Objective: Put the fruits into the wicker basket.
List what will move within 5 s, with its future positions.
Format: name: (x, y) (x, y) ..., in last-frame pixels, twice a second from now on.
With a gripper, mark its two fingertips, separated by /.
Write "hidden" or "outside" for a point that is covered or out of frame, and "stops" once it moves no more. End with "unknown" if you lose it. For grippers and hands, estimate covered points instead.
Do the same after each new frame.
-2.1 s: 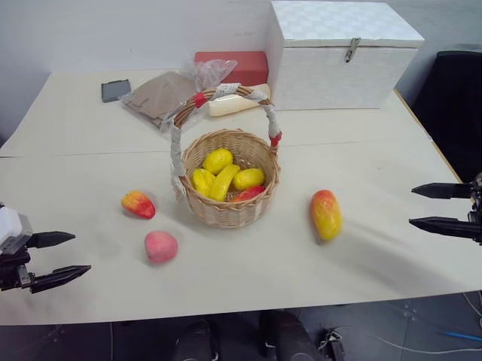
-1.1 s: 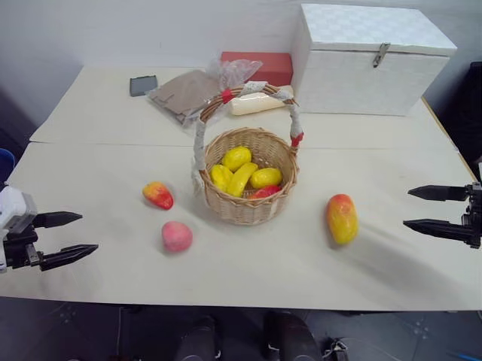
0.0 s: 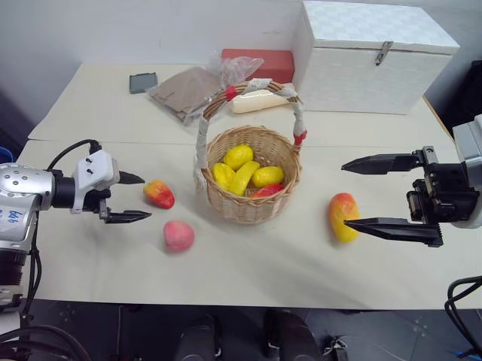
small red-yellow mango: (159, 194) (163, 196) (169, 196) (175, 193) (181, 189) (180, 188) (175, 183) (238, 167) (272, 164) (275, 167) (278, 170)
pink peach: (178, 235) (180, 235) (181, 235) (182, 234) (186, 233) (188, 233) (186, 233) (188, 233) stops
large red-yellow mango: (344, 217) (346, 217) (346, 217) (348, 217) (352, 218) stops
wicker basket: (251, 162) (253, 162) (253, 161) (255, 161) (260, 161) stops
left gripper: (145, 181)/(152, 214) (156, 178)/(158, 208) (157, 188)/(156, 205) (163, 183)/(163, 201) (178, 168)/(179, 197) (184, 176)/(184, 202) (179, 171)/(183, 197) (243, 153)/(253, 179) (255, 155)/(267, 184) (230, 181)/(239, 210) (206, 208)/(211, 236)
right gripper: (341, 168)/(343, 222) (338, 166)/(338, 217) (336, 165)/(334, 215) (336, 164)/(332, 213) (338, 164)/(332, 211) (342, 166)/(333, 212) (345, 168)/(334, 212) (346, 170)/(332, 214) (348, 168)/(331, 212) (342, 169)/(327, 212) (336, 170)/(323, 211)

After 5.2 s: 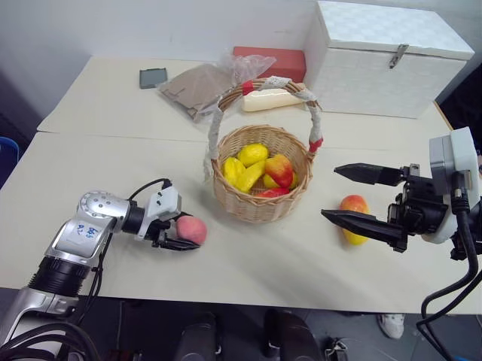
pink peach: (191, 231) (217, 200) (252, 160) (249, 160) (242, 158) (236, 156) (231, 156) (227, 156) (231, 154) (234, 151) (240, 143)
large red-yellow mango: (354, 219) (355, 220) (358, 220) (355, 220) (354, 219) (354, 219) (318, 201) (275, 180) (257, 173) (256, 180) (252, 173)
left gripper: (196, 218)/(200, 246) (221, 189)/(227, 216) (257, 150)/(265, 178) (242, 152)/(239, 193) (237, 164)/(228, 208) (246, 174)/(236, 217) (232, 161)/(227, 205) (216, 146)/(215, 190) (219, 144)/(219, 187) (218, 140)/(219, 182) (219, 138)/(222, 180)
right gripper: (334, 170)/(321, 211) (337, 172)/(324, 213) (343, 167)/(328, 209) (427, 230)/(403, 258) (428, 238)/(400, 253) (363, 206)/(335, 208) (325, 186)/(299, 197) (279, 159)/(257, 180) (267, 140)/(242, 161) (302, 150)/(280, 165) (301, 144)/(286, 152)

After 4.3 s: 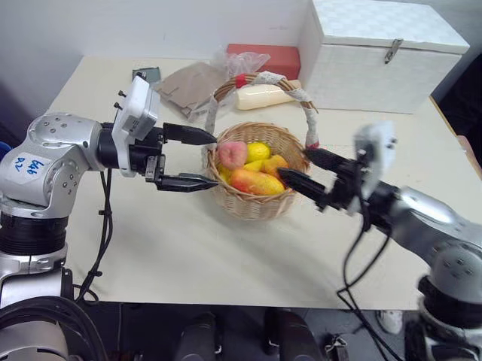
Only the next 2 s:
small red-yellow mango: (276, 170) (275, 168) (274, 167) (331, 172) (419, 187)
pink peach: (232, 154) (238, 146) (243, 139) (311, 145) (413, 164)
large red-yellow mango: (257, 182) (254, 176) (251, 169) (307, 179) (392, 190)
wicker basket: (258, 158) (258, 154) (258, 151) (314, 159) (400, 171)
left gripper: (218, 141)/(218, 183) (219, 139)/(221, 181) (220, 137)/(223, 179) (229, 136)/(232, 176) (242, 135)/(243, 174)
right gripper: (303, 152)/(277, 170) (302, 146)/(284, 157) (301, 140)/(290, 145) (365, 146)/(356, 149) (460, 166)/(448, 167)

